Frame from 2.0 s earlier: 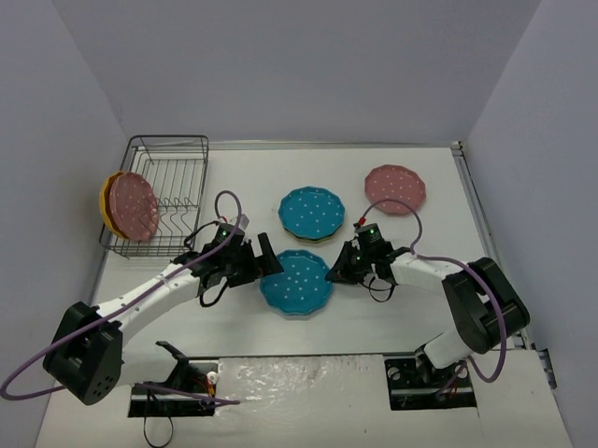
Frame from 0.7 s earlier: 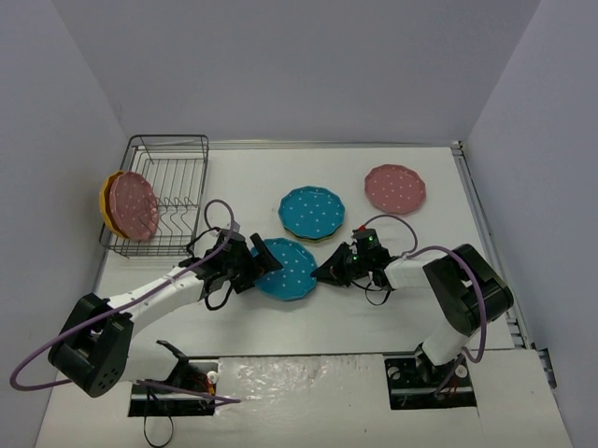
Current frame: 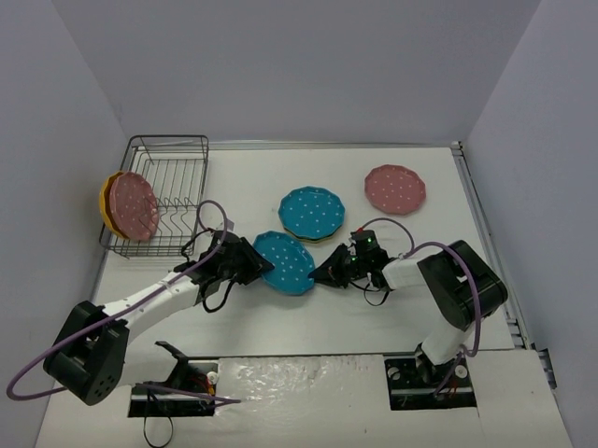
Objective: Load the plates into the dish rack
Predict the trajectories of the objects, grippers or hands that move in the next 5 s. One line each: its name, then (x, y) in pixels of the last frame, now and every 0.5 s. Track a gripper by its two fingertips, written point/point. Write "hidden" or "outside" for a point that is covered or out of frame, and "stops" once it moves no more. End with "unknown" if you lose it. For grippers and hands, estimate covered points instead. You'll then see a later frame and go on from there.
blue polka-dot plate: (283, 263) (278, 247) (203, 174) (156, 183) (136, 188) (140, 196) (145, 204) stops
robot's left gripper: (267, 268)/(271, 264) (258, 249)/(264, 246) (187, 176)/(196, 175) (115, 181)/(124, 182) (116, 182)/(125, 183) (128, 190)/(136, 191) (122, 195)/(146, 197) (98, 173)/(139, 168) (135, 215)/(175, 206) (150, 251)/(188, 242) (154, 255)/(191, 246)
robot's right gripper: (309, 275)/(311, 278) (302, 240)/(323, 250) (330, 201)/(358, 210) (333, 210)/(360, 216) (335, 220)/(362, 225) (337, 223)/(365, 228) (339, 226)/(366, 231) (349, 218)/(378, 226) (371, 206)/(400, 223) (393, 200)/(411, 219) (399, 206)/(411, 220)

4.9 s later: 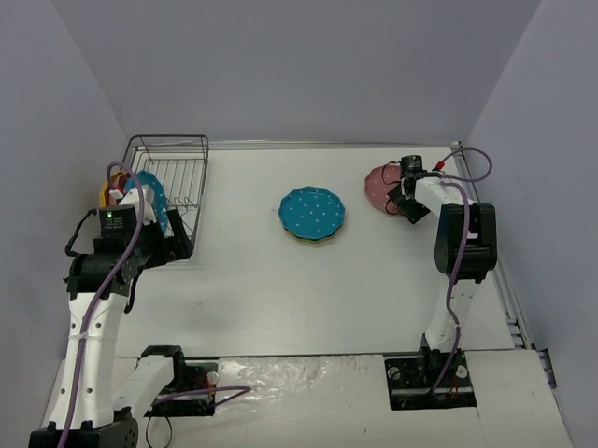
pink polka-dot plate: (395, 189) (395, 189) (393, 187) (392, 186) (392, 187) (392, 188) (377, 212) (347, 246) (319, 258) (307, 262) (297, 264)
blue polka-dot plate: (311, 213) (311, 213) (311, 213) (311, 213) (311, 213) (311, 213) (305, 213) (294, 211) (283, 207) (281, 206) (279, 205)
green polka-dot plate: (311, 217) (311, 217) (311, 217) (311, 217) (311, 217) (311, 217) (305, 217) (294, 215) (283, 210) stops
robot's left gripper: (153, 254)/(190, 245) (154, 256)/(192, 246) (160, 257)/(196, 247) (164, 259)/(199, 248) (166, 258)/(201, 247) (170, 257)/(203, 245) (184, 253)/(216, 242) (197, 246)/(227, 235) (223, 261)/(252, 251) (231, 265)/(259, 254) (238, 266)/(265, 253)
robot's right gripper: (398, 204)/(411, 219) (403, 205)/(412, 216) (411, 206)/(414, 209) (412, 206)/(414, 208) (409, 205)/(414, 212) (410, 208)/(411, 209) (408, 232)/(409, 233) (369, 267)/(372, 269) (348, 267)/(350, 268) (336, 266)/(339, 267) (327, 264)/(329, 265)

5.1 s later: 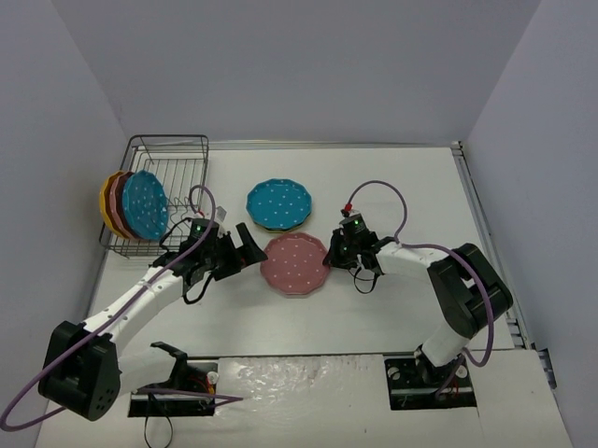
pink polka-dot plate: (295, 264) (288, 274) (286, 274) (285, 274) (285, 272) (284, 270) (282, 267) (280, 265) (275, 256) (258, 234) (197, 202)
robot's left gripper: (239, 268)/(265, 255) (239, 282)/(263, 265) (239, 287)/(261, 268) (243, 288)/(264, 268) (246, 287)/(267, 267) (252, 287)/(272, 265) (260, 281)/(275, 261) (266, 268)/(269, 264) (258, 266)/(263, 262) (243, 237)/(249, 234) (183, 193)/(192, 192)
robot's right gripper: (325, 264)/(327, 265) (318, 277)/(320, 278) (314, 281)/(317, 282) (314, 282)/(316, 283) (313, 281)/(315, 282) (311, 280)/(313, 282) (307, 278)/(310, 280) (308, 278)/(310, 280) (300, 254)/(324, 267) (325, 209)/(355, 219) (347, 196)/(379, 203)

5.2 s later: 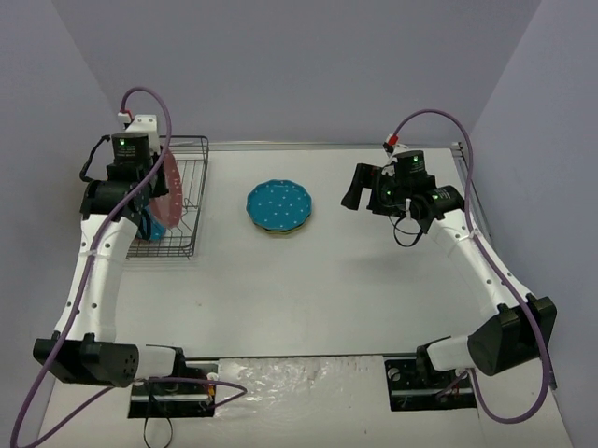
pink polka-dot plate: (165, 189) (154, 187) (151, 188) (156, 203) stops
blue polka-dot plate: (278, 204) (278, 204) (278, 204) (278, 204) (278, 204) (278, 204) (278, 204) (283, 204) (302, 203) (316, 206) (318, 207)
green polka-dot plate: (279, 207) (279, 207) (279, 207) (279, 207) (279, 207) (279, 207) (279, 207) (283, 207) (298, 205) stops
robot's left gripper: (148, 180)/(157, 180) (128, 175)/(136, 176) (136, 176)/(144, 177) (148, 196)/(155, 197) (131, 187)/(163, 190) (124, 175)/(164, 166) (157, 227)/(192, 215) (162, 235)/(196, 223) (170, 237)/(204, 225) stops
robot's right gripper: (343, 201)/(375, 206) (339, 210)/(370, 213) (338, 213)/(369, 216) (338, 217)/(368, 220) (332, 218)/(364, 221) (309, 210)/(338, 215) (302, 214)/(318, 217) (312, 212)/(315, 213) (332, 206)/(335, 207) (347, 210)/(349, 211) (345, 210)/(350, 212)

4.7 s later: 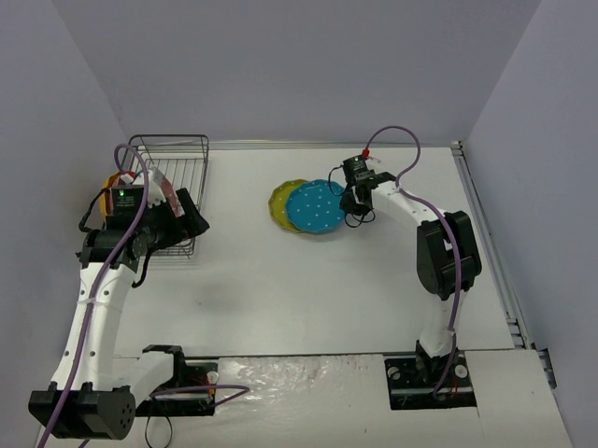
blue polka-dot plate: (318, 206) (318, 207) (318, 207) (318, 207) (318, 207) (318, 207) (318, 207) (317, 209) (312, 199) (287, 200) (268, 209)
robot's left gripper: (174, 237)/(207, 225) (175, 236)/(208, 223) (178, 236)/(210, 223) (175, 232)/(208, 221) (171, 237)/(205, 225) (172, 238)/(205, 226) (177, 239)/(209, 226) (186, 239)/(216, 225) (202, 229)/(230, 214) (230, 219)/(255, 203) (234, 224)/(257, 206)
robot's right gripper: (346, 210)/(350, 212) (344, 210)/(350, 212) (344, 202)/(370, 213) (347, 205)/(368, 217) (338, 208)/(354, 219) (330, 206)/(343, 216) (330, 207)/(339, 217) (333, 214)/(336, 217) (335, 201)/(336, 204) (306, 199)/(307, 203) (286, 208)/(287, 212)

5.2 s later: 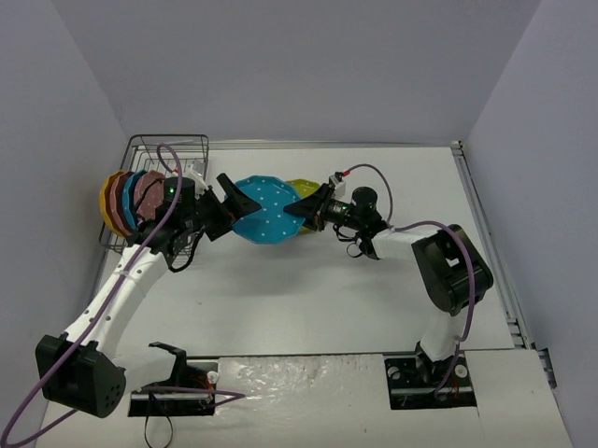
blue polka-dot plate: (264, 210) (265, 207) (266, 208) (238, 201) (198, 196) (161, 190) (165, 199) (165, 204) stops
robot's left gripper: (236, 223)/(259, 205) (244, 216)/(252, 209) (247, 216)/(251, 212) (227, 196)/(233, 195) (162, 186)/(170, 186) (147, 184)/(154, 185) (151, 182)/(158, 184) (150, 193)/(168, 196) (136, 178)/(174, 180) (125, 190)/(167, 181) (143, 235)/(183, 226)
robot's right gripper: (284, 209)/(285, 213) (282, 204)/(283, 209) (275, 202)/(283, 213) (316, 190)/(335, 199) (334, 201)/(359, 208) (335, 203)/(360, 210) (335, 204)/(359, 210) (330, 208)/(355, 214) (328, 204)/(355, 212) (322, 207)/(348, 214) (321, 213)/(343, 218)

